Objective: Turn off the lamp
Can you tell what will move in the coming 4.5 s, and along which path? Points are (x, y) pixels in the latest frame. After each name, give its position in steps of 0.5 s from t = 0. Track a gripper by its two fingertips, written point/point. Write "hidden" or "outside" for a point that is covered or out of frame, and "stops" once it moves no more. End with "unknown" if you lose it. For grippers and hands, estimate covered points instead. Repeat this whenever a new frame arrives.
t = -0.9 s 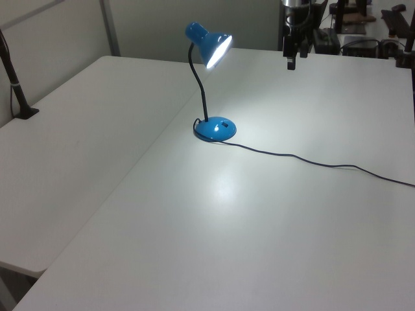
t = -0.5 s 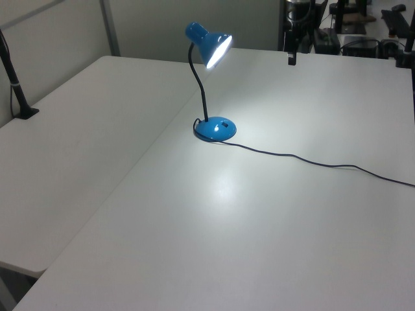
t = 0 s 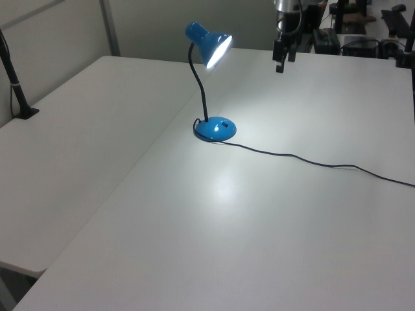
gripper: (295, 58)/(283, 69) (260, 88)/(259, 89) (241, 107)/(241, 108) (231, 118)/(231, 119) (229, 119)/(229, 119) (226, 125)/(226, 125) (226, 126)/(226, 126) (227, 128)/(227, 128) (237, 138)/(236, 138) (273, 102)/(271, 105)

